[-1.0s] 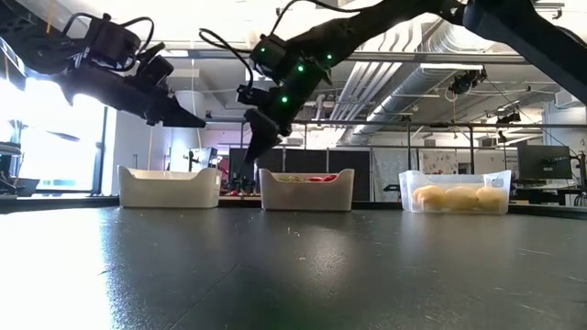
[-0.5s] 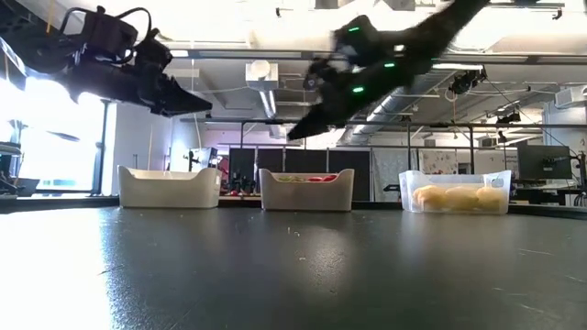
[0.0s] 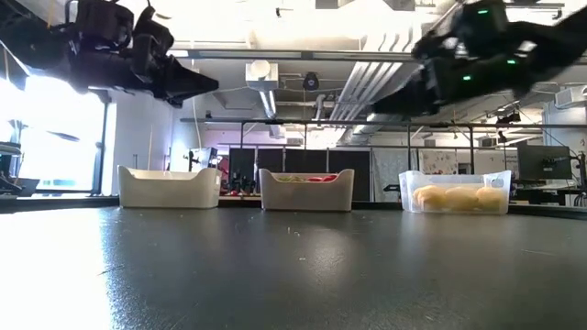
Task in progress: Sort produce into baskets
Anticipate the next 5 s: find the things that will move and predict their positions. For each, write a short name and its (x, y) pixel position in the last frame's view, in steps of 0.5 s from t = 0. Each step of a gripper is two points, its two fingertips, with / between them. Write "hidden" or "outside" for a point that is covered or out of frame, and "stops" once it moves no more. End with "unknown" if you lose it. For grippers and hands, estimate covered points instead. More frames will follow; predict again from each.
left gripper: (218, 84)/(216, 87) (203, 83)/(201, 86) (187, 91)/(185, 94) (168, 92)/(166, 94) (160, 97)/(159, 99) (161, 108)/(160, 111) stops
right gripper: (371, 107)/(374, 110) (412, 106)/(414, 109) (437, 105)/(438, 108) (445, 101)/(446, 104) (445, 103)/(447, 105) (445, 107)/(447, 109) stops

